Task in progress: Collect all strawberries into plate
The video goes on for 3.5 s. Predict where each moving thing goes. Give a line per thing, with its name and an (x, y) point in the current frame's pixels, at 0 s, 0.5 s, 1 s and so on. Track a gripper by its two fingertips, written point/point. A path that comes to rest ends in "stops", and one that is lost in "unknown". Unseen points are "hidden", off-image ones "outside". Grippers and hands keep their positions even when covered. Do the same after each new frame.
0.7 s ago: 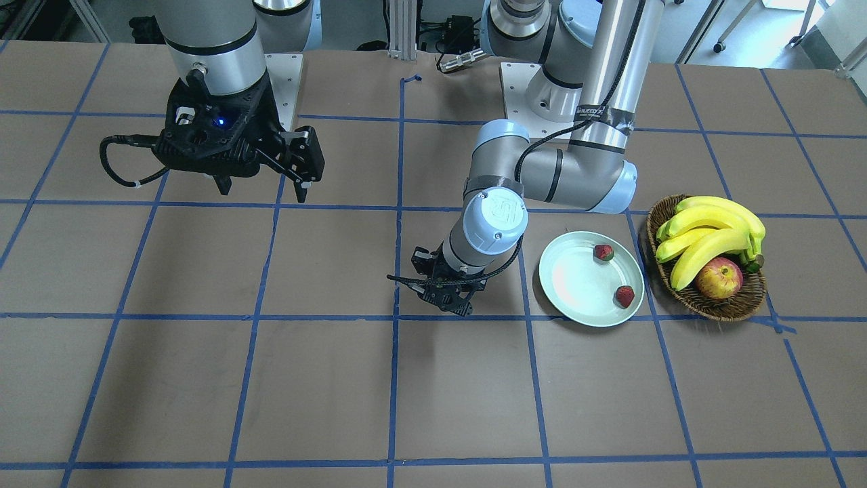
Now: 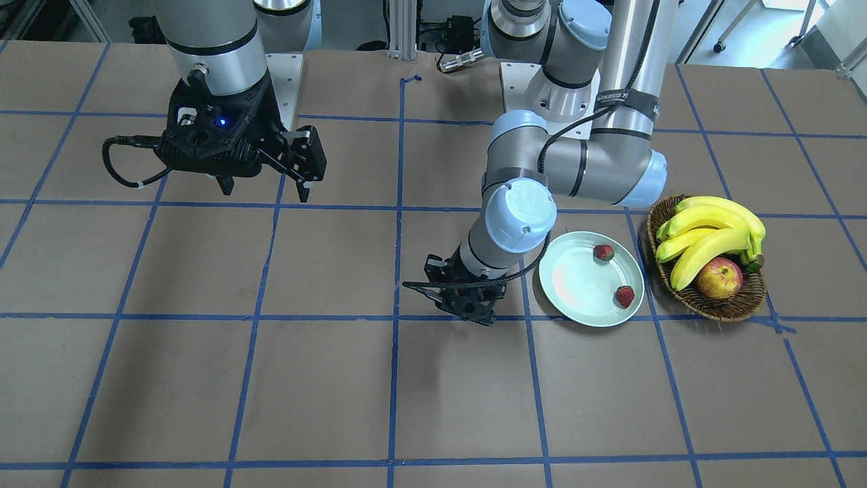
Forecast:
robot's left gripper: (458, 295)/(442, 289) (561, 304)/(544, 300) (604, 291)/(583, 287) (634, 286)/(583, 282) (662, 245)/(601, 244) (632, 194)/(571, 197) (632, 168)/(570, 171) (626, 168)/(567, 171)

